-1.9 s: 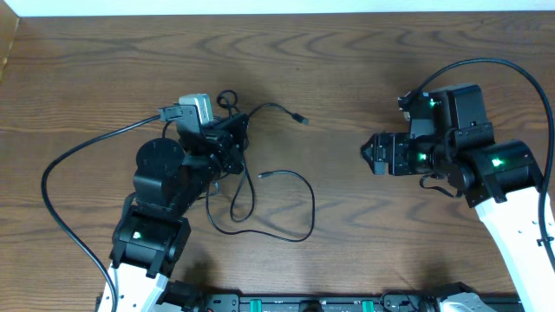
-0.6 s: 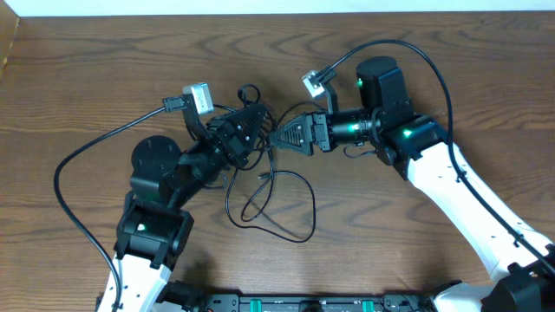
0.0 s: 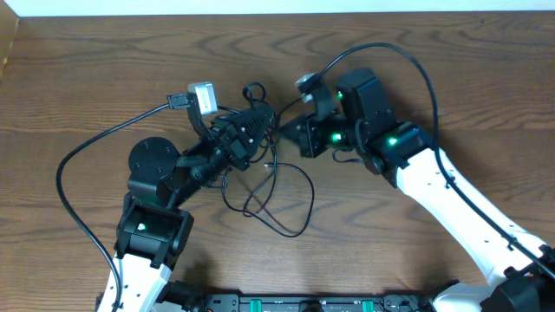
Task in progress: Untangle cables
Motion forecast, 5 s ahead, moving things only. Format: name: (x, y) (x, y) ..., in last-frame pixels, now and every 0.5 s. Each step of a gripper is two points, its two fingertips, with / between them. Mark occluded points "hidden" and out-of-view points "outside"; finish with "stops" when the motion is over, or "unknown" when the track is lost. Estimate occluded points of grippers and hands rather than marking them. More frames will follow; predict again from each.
short black USB cable: (277, 172) (282, 178) (285, 176) (288, 175) (290, 175) (291, 174) (292, 174) (292, 174) (290, 174) (289, 174) (285, 173)
long coiled black cable: (256, 141) (261, 154) (264, 150) (263, 148) (263, 147) stops
robot's left gripper: (269, 107)/(270, 108) (274, 121)/(276, 122) (278, 115)/(279, 115) (266, 102)/(267, 101) (267, 100)/(268, 100) (264, 99)/(265, 98) (259, 95)/(259, 94) stops
robot's right gripper: (281, 130)/(281, 130) (333, 128)/(333, 128) (344, 152)/(344, 152) (343, 178)/(343, 178) (374, 192)/(374, 192) (385, 183)/(399, 185) (314, 179)/(326, 175) (270, 183)/(282, 180) (246, 194)/(260, 190) (235, 187)/(253, 180) (231, 181)/(241, 179)

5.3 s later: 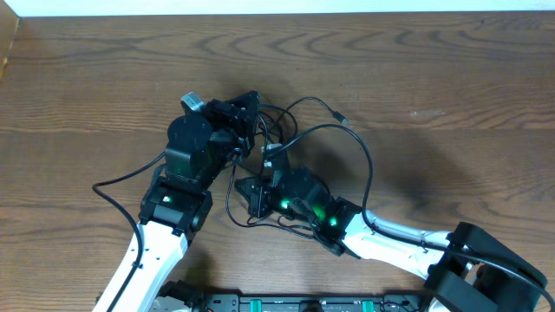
short black USB cable: (284, 172) (274, 179) (278, 177) (293, 170) (307, 163) (330, 144) (329, 169) (326, 176) (324, 172) (322, 168) (321, 165)
long coiled black cable: (261, 144) (261, 146) (261, 145) (263, 142) (264, 140) (270, 131) (268, 149) (267, 154) (272, 149) (277, 144) (283, 139)
robot's left gripper: (256, 94)/(256, 92) (256, 94)/(256, 92) (256, 94)/(256, 92) (256, 97)/(256, 95) (257, 100)/(256, 98) (259, 103)/(259, 101) (251, 134)/(252, 133) (234, 146)/(235, 145) (282, 124)/(283, 124) (299, 110)/(300, 111) (300, 113)/(301, 114)
robot's right gripper: (236, 183)/(236, 183) (216, 208)/(238, 192) (217, 182)/(237, 183) (219, 184)/(220, 184) (245, 204)/(245, 204) (323, 175)/(323, 175) (407, 151)/(407, 151) (468, 143)/(468, 143) (380, 148)/(401, 150) (334, 142)/(360, 158) (312, 139)/(330, 153)

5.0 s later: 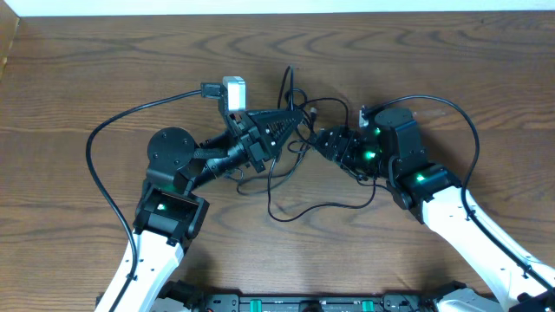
short black USB cable: (321, 165) (324, 165) (326, 167) (330, 167) (336, 165) (361, 142) (400, 105) (416, 80) (468, 97) (516, 146) (485, 128)
long coiled black cable: (282, 139) (296, 144) (303, 155) (310, 161) (318, 165) (310, 162) (292, 155) (284, 154) stops
robot's left gripper: (300, 113)/(301, 114) (306, 125)/(307, 126) (311, 136)/(311, 137) (319, 146)/(319, 148) (322, 152)/(322, 154) (311, 162)/(312, 162) (249, 139)/(251, 139) (221, 147)/(222, 147) (220, 150)/(221, 149) stops
robot's right gripper: (312, 139)/(330, 153) (337, 119)/(354, 137) (332, 113)/(345, 131) (307, 113)/(318, 129) (315, 114)/(315, 114) (446, 44)/(446, 44) outside outside outside outside (479, 16)/(479, 16)

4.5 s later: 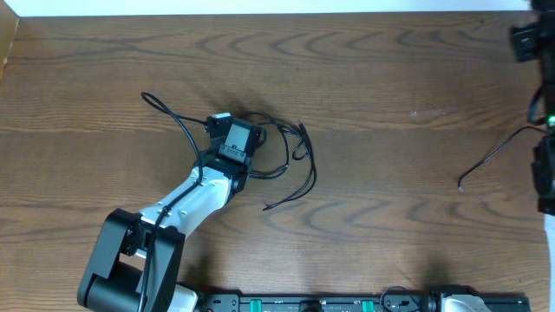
short black USB cable: (516, 146) (485, 128) (481, 126) (478, 126) (476, 126) (473, 125) (471, 103) (509, 62) (527, 97) (525, 106) (520, 102)
robot's right gripper: outside (479, 16)/(479, 16) (463, 62)/(463, 62) (475, 89)/(488, 94) (473, 106)/(499, 125) (479, 108)/(501, 131) (485, 101)/(485, 101) outside (524, 79)/outside (505, 93)/(538, 111) (492, 82)/(524, 101)

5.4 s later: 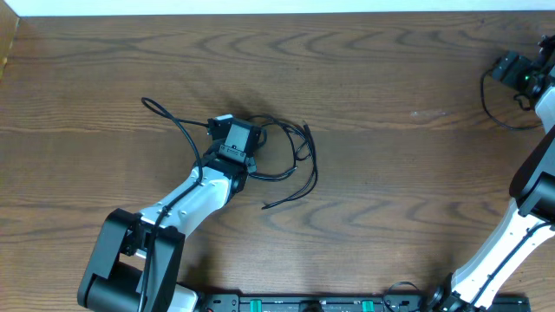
short black USB cable: (516, 100) (516, 97) (516, 95) (514, 92) hidden (532, 55) (528, 57) stops
long coiled black cable: (284, 156) (284, 156) (284, 156) (284, 156) (284, 156) (284, 156) (287, 157) (300, 158) (317, 159) (317, 159) (313, 159)
robot's left gripper: (225, 154)/(231, 152) (225, 154)/(231, 152) (224, 154)/(232, 152) (224, 154)/(232, 152) (224, 154)/(232, 152) (224, 154)/(232, 152) (229, 154)/(230, 153) (271, 144)/(272, 144) (267, 149)/(297, 145) (237, 120)/(269, 116) (220, 151)/(254, 145)
robot's right gripper: (502, 60)/(534, 77) (474, 65)/(504, 77) (472, 81)/(499, 91) (481, 83)/(481, 83) outside outside outside (530, 14)/outside (388, 94)/(424, 95) (335, 149)/(366, 138) (342, 149)/(345, 148)

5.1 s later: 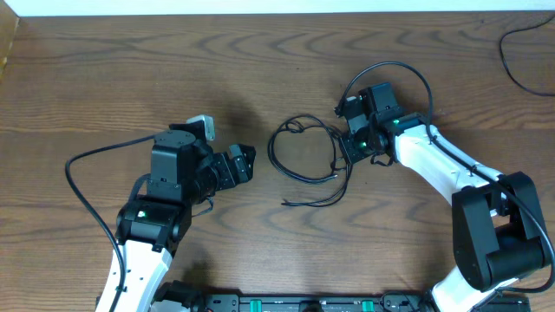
long coiled black cable: (312, 159) (322, 149) (332, 138) (385, 78) (444, 102) (442, 111) (447, 112) (451, 114) stops
robot's left gripper: (219, 157)/(254, 150) (218, 167)/(253, 159) (218, 167)/(253, 160) (218, 167)/(253, 160) (218, 167)/(253, 160) (218, 167)/(253, 160) (218, 167)/(253, 160) (218, 167)/(253, 160) (218, 167)/(253, 160) (218, 170)/(252, 162) (217, 172)/(252, 164)
robot's right gripper: (343, 145)/(343, 145) (330, 144)/(353, 134) (333, 144)/(333, 144) (444, 51)/(444, 51) (484, 81)/(484, 81) (480, 88)/(491, 91) (479, 75)/(521, 93) (517, 16)/outside (522, 68)/outside (489, 93)/outside (507, 110)/outside

